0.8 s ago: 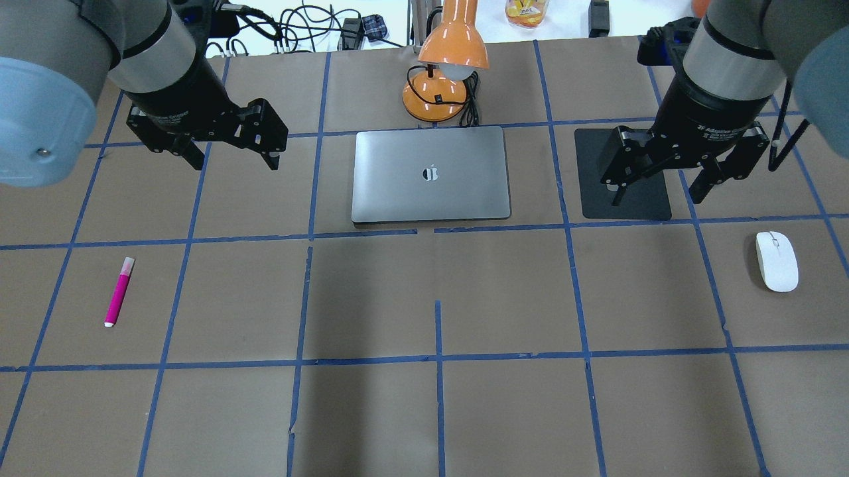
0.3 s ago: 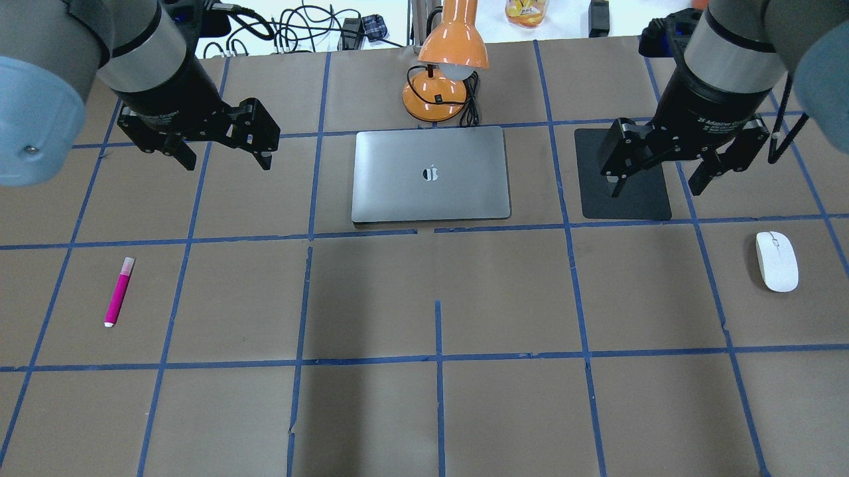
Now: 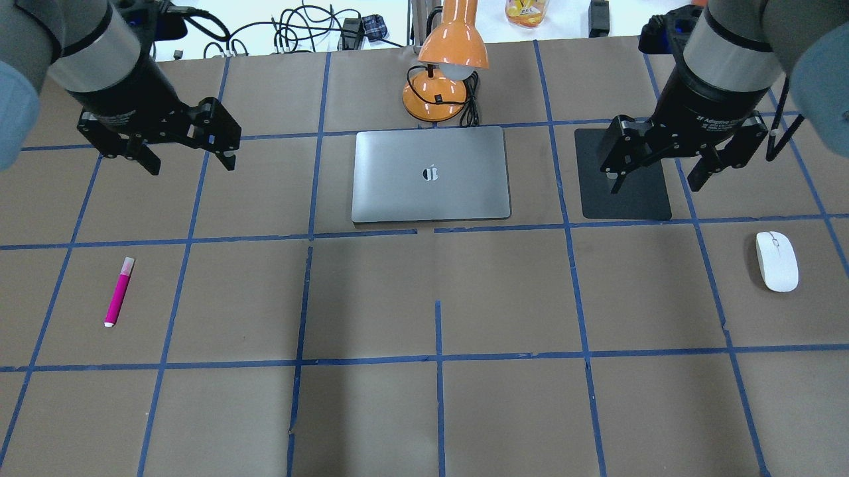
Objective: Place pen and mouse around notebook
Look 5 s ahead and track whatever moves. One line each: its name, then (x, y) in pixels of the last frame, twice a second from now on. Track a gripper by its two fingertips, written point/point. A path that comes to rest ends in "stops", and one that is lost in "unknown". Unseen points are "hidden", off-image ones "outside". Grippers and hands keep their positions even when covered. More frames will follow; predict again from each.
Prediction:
pink pen: (119, 291) (119, 291) (119, 291) (119, 291) (120, 292) (123, 292) (163, 276) (241, 249) (332, 260) (423, 270) (434, 281)
robot's left gripper: (159, 170)/(228, 166) (86, 216)/(143, 215) (79, 257)/(126, 265) (88, 283)/(129, 288) (109, 290)/(127, 292) (118, 292)/(125, 293) (144, 279)/(152, 277) (244, 248)/(251, 241) (351, 260)/(354, 252) (421, 273)/(422, 265) (433, 287)/(434, 273)
robot's right gripper: (613, 188)/(687, 187) (644, 179)/(718, 182) (754, 185)/(823, 193) (779, 216)/(838, 222) (762, 230)/(816, 236) (755, 241)/(808, 247) (750, 247)/(802, 253) (751, 252)/(802, 258) (751, 255)/(801, 260) (754, 255)/(798, 260) (757, 256)/(794, 260)

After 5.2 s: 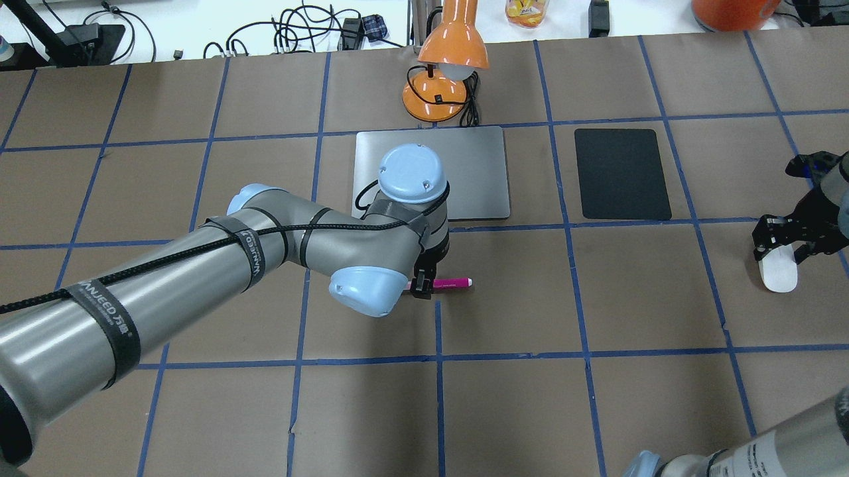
white computer mouse: (777, 262) (775, 250) (740, 209) (660, 178) (634, 157) (623, 162) stops
robot's left gripper: (428, 289)/(433, 260) (377, 268)/(418, 234) (286, 202)/(349, 191) (229, 163)/(295, 160) (219, 156)/(285, 154) stops
robot's right gripper: (759, 257)/(792, 261) (761, 247)/(796, 251) (718, 203)/(752, 203) (642, 172)/(674, 174) (615, 152)/(645, 153) (607, 159)/(636, 159) (603, 153)/(646, 153) (608, 141)/(659, 140) (629, 148)/(695, 151) (618, 167)/(689, 169) (613, 170)/(684, 171)

